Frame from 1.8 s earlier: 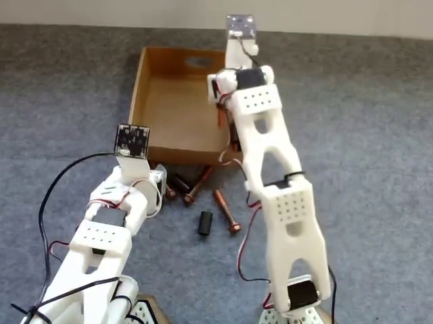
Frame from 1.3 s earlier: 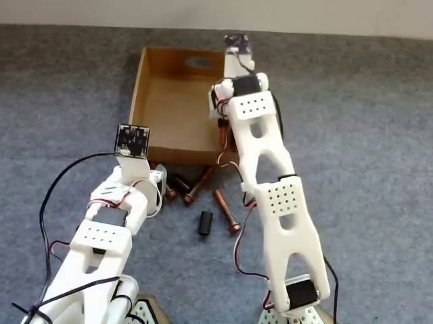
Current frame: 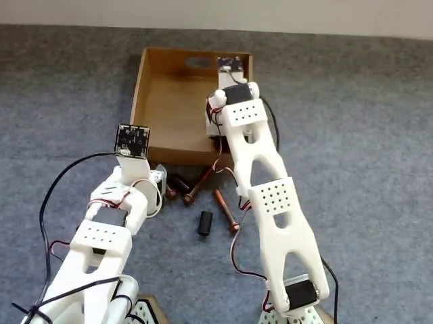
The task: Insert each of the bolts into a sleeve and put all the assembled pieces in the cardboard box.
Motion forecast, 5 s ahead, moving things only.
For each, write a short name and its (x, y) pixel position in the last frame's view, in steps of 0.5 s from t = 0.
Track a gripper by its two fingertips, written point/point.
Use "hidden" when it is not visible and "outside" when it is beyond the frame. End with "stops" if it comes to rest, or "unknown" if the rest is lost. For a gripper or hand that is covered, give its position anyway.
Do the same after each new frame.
black sleeve: (205, 223) (205, 223) (205, 223) (205, 223) (205, 223) (205, 223) (205, 223) hidden hidden hidden (275, 217)
left gripper: (144, 189)/(156, 191) (144, 189)/(156, 191) (144, 189)/(156, 191) (144, 189)/(156, 191) (128, 186)/(140, 184) (103, 181)/(115, 173) stops
right gripper: (216, 137)/(231, 136) (213, 124)/(231, 123) (229, 96)/(248, 97) (233, 114)/(252, 114) (213, 183)/(231, 179) (197, 219)/(216, 212) (196, 225)/(212, 220) (206, 213)/(218, 210) (237, 202)/(250, 200) (267, 212)/(280, 210) (268, 214)/(281, 213)

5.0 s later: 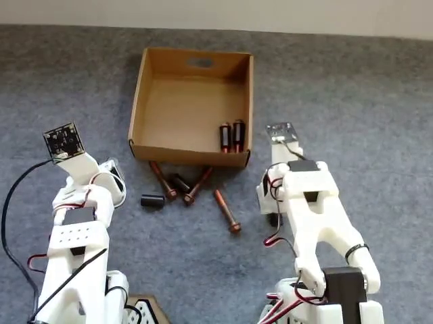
black sleeve: (275, 217) (275, 217) (275, 217) (275, 217) (275, 216) hidden (275, 191) (290, 188) (294, 190) (311, 191) (312, 190)
left gripper: (102, 180)/(114, 171) (102, 180)/(114, 171) (102, 180)/(114, 171) (102, 180)/(114, 171) (102, 180)/(114, 171) (105, 179)/(117, 172) (126, 180)/(140, 180) (175, 193)/(189, 202) (197, 197)/(208, 210) (221, 202)/(225, 220) (223, 204)/(225, 220)
right gripper: (268, 214)/(281, 213) (267, 214)/(281, 213) (267, 216)/(281, 215) (267, 218)/(281, 217) (268, 216)/(281, 215) (270, 195)/(284, 194) (267, 192)/(283, 193) (281, 187)/(297, 191) (286, 189)/(301, 193) (304, 187)/(318, 195) (305, 186)/(319, 194)

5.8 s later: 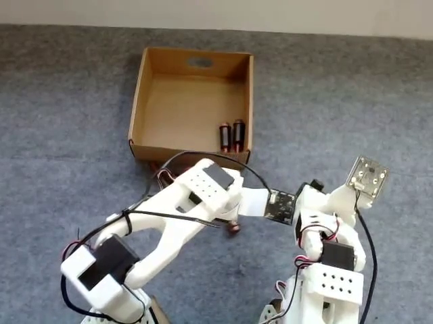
black sleeve: (314, 189) (319, 190) (325, 191) (347, 194) stops
copper bolt: (227, 211) (228, 211) (230, 210) (232, 209) hidden hidden (195, 217) (194, 217) (194, 217) hidden (216, 226)
left gripper: (227, 207)/(225, 220) (228, 207)/(226, 219) (229, 207)/(227, 217) (232, 206)/(230, 215) (237, 196)/(235, 206) (242, 186)/(240, 196) (216, 197)/(219, 210) (193, 208)/(204, 221) (184, 216)/(199, 227) (187, 219)/(196, 229) (202, 217)/(200, 229)
right gripper: (306, 185)/(321, 193) (312, 186)/(326, 194) (317, 186)/(332, 195) (340, 188)/(353, 198) stops

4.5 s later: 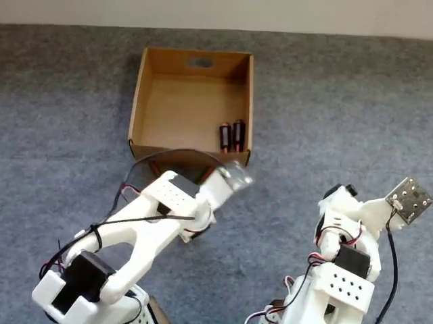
copper bolt: hidden (216, 226) (215, 232) (215, 232) (215, 232) (222, 217) (225, 211) (225, 211) (221, 212) (216, 216) (206, 227)
left gripper: (187, 219)/(196, 229) (202, 217)/(200, 229) (206, 213)/(209, 226) (199, 221)/(216, 225) (196, 228)/(212, 227) (206, 217)/(221, 214) (210, 210)/(226, 203) (211, 211)/(227, 203) (212, 210)/(224, 206) (211, 212)/(221, 211) (205, 223)/(214, 228)

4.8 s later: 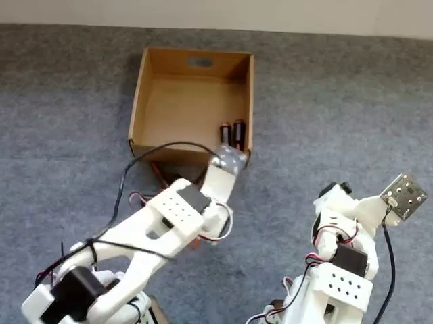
black sleeve: (341, 191) (341, 191) (341, 191) (341, 191) (341, 191) (339, 191) (323, 186) (296, 149) (262, 126) (225, 128) (223, 143)
copper bolt: (206, 227) hidden hidden (206, 234) (209, 227) hidden hidden (193, 88) (184, 79) (168, 64) (191, 79)
left gripper: (203, 221)/(212, 225) (209, 225)/(216, 232) (212, 227)/(219, 236) (210, 225)/(217, 234) (213, 218)/(220, 226) (214, 205)/(222, 213) (197, 171)/(207, 179) (191, 107)/(205, 114) (181, 71)/(199, 76) (159, 61)/(181, 64) (183, 78)/(204, 79)
right gripper: (334, 185)/(347, 196) (334, 185)/(347, 196) (334, 185)/(347, 196) (334, 185)/(347, 196) (334, 185)/(347, 196) (332, 185)/(345, 195) (316, 181)/(330, 191) (287, 145)/(303, 149) (252, 125)/(269, 123) (215, 129)/(233, 123) (213, 144)/(230, 137)

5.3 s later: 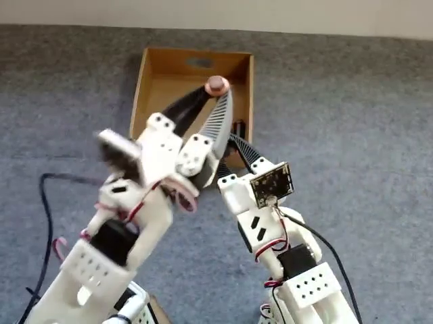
copper bolt: (216, 90) (229, 95) (232, 94) (232, 92) (225, 90) (229, 92) (236, 96) (238, 99) (237, 100) (238, 99) (240, 100)
left gripper: (207, 90)/(228, 93) (223, 94)/(241, 98) (226, 92)/(244, 97) (225, 90)/(244, 95) (219, 88)/(237, 92) (223, 90)/(241, 95) (229, 93)/(248, 98) (232, 96)/(250, 102) (231, 97)/(248, 103) (232, 96)/(250, 101) (235, 97)/(252, 103)
right gripper: (213, 144)/(231, 137) (213, 144)/(231, 137) (219, 143)/(236, 137) (219, 144)/(236, 138) (219, 144)/(236, 138) (219, 145)/(236, 139) (219, 145)/(236, 139) (219, 145)/(236, 140) (226, 142)/(243, 138) stops

